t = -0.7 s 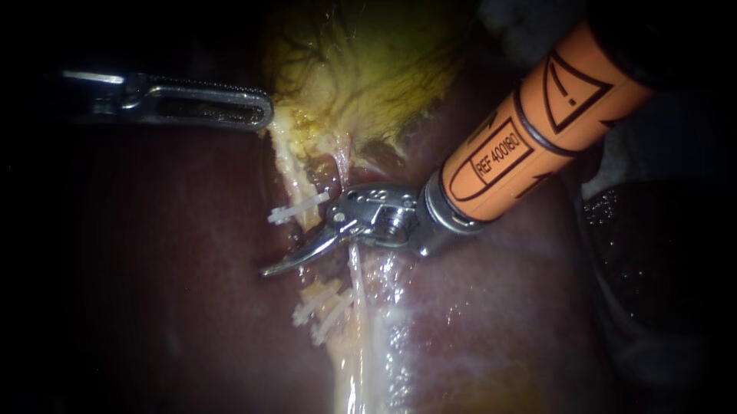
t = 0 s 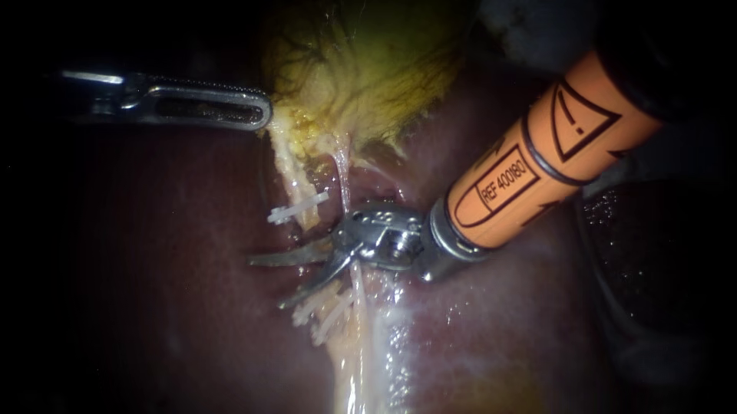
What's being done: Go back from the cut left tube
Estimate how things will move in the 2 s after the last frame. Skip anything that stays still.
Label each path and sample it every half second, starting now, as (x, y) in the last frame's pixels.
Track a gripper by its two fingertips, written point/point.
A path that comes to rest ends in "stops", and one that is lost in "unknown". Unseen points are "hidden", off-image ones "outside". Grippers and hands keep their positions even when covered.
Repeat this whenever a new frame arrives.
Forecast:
left gripper: (273, 113)/(269, 106) (272, 113)/(268, 106) (270, 114)/(267, 107) (274, 118)/(271, 111) (293, 129)/(290, 122)
right gripper: (249, 261)/(279, 307) (310, 233)/(326, 294) (387, 219)/(397, 291) (433, 209)/(436, 283) (451, 204)/(452, 277)

